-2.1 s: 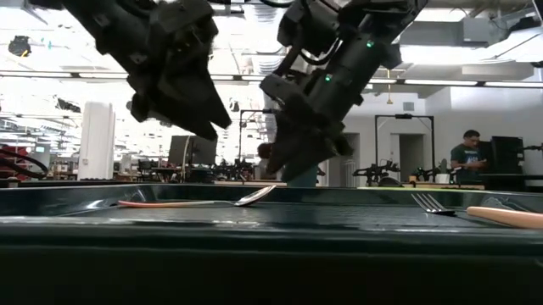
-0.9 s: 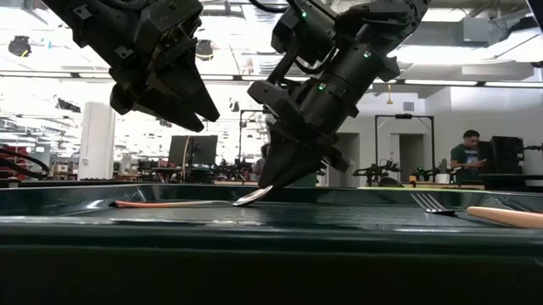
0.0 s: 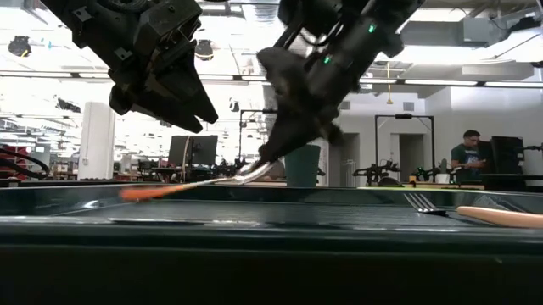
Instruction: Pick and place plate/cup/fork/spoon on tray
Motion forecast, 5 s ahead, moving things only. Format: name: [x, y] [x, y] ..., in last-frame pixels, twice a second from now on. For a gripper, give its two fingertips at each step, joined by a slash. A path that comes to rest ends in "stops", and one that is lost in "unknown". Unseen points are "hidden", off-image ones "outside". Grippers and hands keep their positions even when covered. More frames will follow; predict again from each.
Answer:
spoon with orange handle: [200, 182] [401, 125] [448, 140] [495, 155] [518, 170] [508, 188] [502, 198] [504, 201] [504, 202] [501, 205] [501, 206]
robot's left gripper: [202, 130]/[215, 121] [201, 131]/[215, 122] [203, 128]/[217, 120] [204, 128]/[217, 119] [203, 128]/[217, 120] [205, 124]/[219, 116] [206, 121]/[220, 114] [206, 122]/[221, 115] [206, 122]/[221, 115] [206, 122]/[221, 115] [219, 121]/[235, 112]
robot's right gripper: [262, 155]/[263, 155] [412, 75]/[412, 75] [533, 93]/[533, 93] [480, 125]/[480, 125] [472, 143]/[472, 143] [454, 157]/[454, 157] [447, 171]/[447, 172] [460, 179]/[459, 180] [456, 183]/[453, 184] [457, 183]/[448, 185] [414, 118]/[409, 122]

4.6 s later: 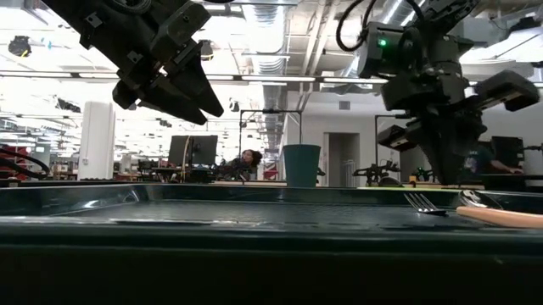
robot's left gripper: [206, 122]/[221, 115] [222, 120]/[239, 109] [228, 119]/[245, 104] [239, 109]/[256, 89] [246, 102]/[263, 79] [248, 89]/[264, 65] [250, 49]/[261, 22] [247, 26]/outside [250, 43]/[261, 23] stops
robot's right gripper: [448, 183]/[440, 185] [420, 115]/[417, 119] [525, 107]/[519, 112] outside outside [453, 100]/[449, 100] [450, 144]/[442, 138] [479, 175]/[470, 169] [462, 183]/[456, 177] [467, 184]/[462, 179] [472, 183]/[465, 178]

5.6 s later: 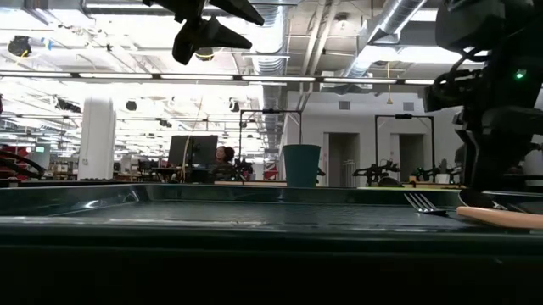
lime green plate: [419, 191] [419, 191] [419, 191] [419, 191] [419, 191] [419, 191] [419, 191] [419, 191] [428, 187] [402, 151] [368, 108]
robot's right gripper: [473, 192]/[467, 186] [461, 190]/[457, 185] [447, 185]/[445, 181] [472, 190]/[471, 186] [471, 192]/[471, 188] [453, 187]/[453, 183] [429, 166]/[429, 161] [439, 204]/[437, 194] [434, 199]/[434, 198] [410, 136]/[410, 136] [387, 42]/[387, 42]

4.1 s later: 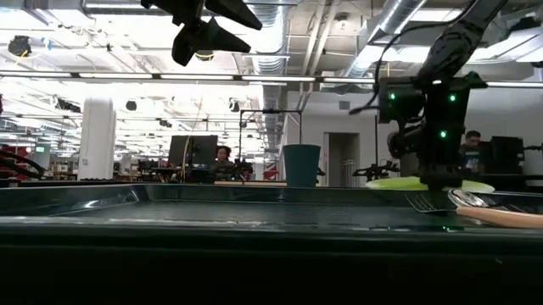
lime green plate: [430, 186] [396, 142] [361, 99] [324, 71] [289, 69] [278, 85] [271, 92] [266, 124] [262, 174] [260, 203] [260, 203]
robot's left gripper: [251, 48]/[261, 29] [251, 49]/[261, 30] [250, 30]/[258, 7] [237, 0]/outside [232, 15]/outside [231, 17]/outside [231, 18]/outside [230, 18]/outside [228, 23]/[236, 3] [210, 66]/[220, 53] [206, 75]/[215, 65]
robot's right gripper: [433, 197]/[433, 196] [407, 117]/[407, 117] [404, 48]/[404, 48] [416, 51]/[416, 51] [402, 59]/[402, 59] [401, 61]/[399, 60] [396, 60]/[391, 60] [426, 41]/[394, 46] outside/[334, 13] [318, 80]/[316, 83] [300, 144]/[300, 143]

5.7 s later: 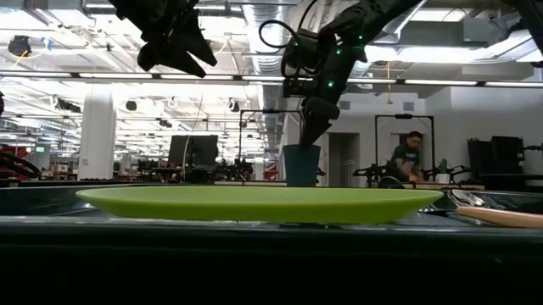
lime green plate: [260, 203] [260, 203] [260, 203] [260, 203] [260, 203] [260, 203] [260, 203] [279, 204] [297, 206] [305, 207] [314, 208]
dark teal cup: [302, 167] [302, 167] [304, 168] [261, 115] [218, 63] [169, 46] [179, 109] [202, 143] [201, 146] [197, 150] [193, 153]
robot's left gripper: [206, 75]/[215, 65] [206, 75]/[215, 65] [206, 74]/[215, 66] [199, 51]/[207, 39] [184, 31]/[192, 18] [180, 33]/[187, 21] [167, 24]/[174, 11] [166, 29]/[174, 17] stops
robot's right gripper: [299, 150]/[299, 148] [298, 150]/[299, 148] [299, 148]/[299, 148] [277, 108]/[277, 108] [248, 55]/[248, 55] [178, 8]/[178, 8] [187, 74]/[187, 74] [207, 107]/[207, 107] [197, 93]/[197, 93] [198, 99]/[198, 99] [199, 115]/[199, 115]

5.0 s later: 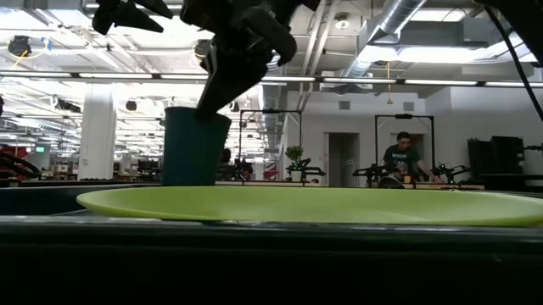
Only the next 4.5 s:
robot's left gripper: [165, 30]/[173, 19] [165, 30]/[173, 19] [163, 33]/[171, 23] [162, 34]/[171, 23] [161, 36]/[170, 26] [162, 37]/[170, 25] outside [146, 52]/[145, 35] [146, 81]/[146, 65] [147, 82]/[147, 66]
robot's right gripper: [199, 115]/[199, 115] [198, 114]/[198, 114] [184, 96]/[182, 99] outside/[270, 5] outside outside outside outside [449, 19]/[438, 33] [443, 41]/[434, 53]

